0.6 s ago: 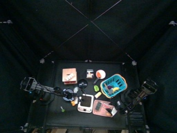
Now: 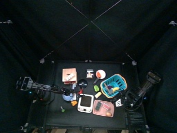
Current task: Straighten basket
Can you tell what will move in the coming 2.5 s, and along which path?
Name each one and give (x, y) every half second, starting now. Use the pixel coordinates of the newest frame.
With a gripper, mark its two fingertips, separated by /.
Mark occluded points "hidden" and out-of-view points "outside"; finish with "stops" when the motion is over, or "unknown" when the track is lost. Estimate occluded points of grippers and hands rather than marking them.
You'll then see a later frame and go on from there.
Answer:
teal plastic basket: (114, 86) (113, 85) (112, 85) (111, 84) (109, 85) (109, 85)
robot's left gripper: (84, 89)/(84, 96) (83, 84)/(84, 91) (78, 82)/(79, 88) (76, 82)/(77, 88) stops
robot's right gripper: (110, 102)/(114, 100) (111, 94)/(116, 94) (114, 92)/(120, 93) (115, 89)/(119, 90) (115, 86)/(119, 87) (114, 85)/(119, 86)

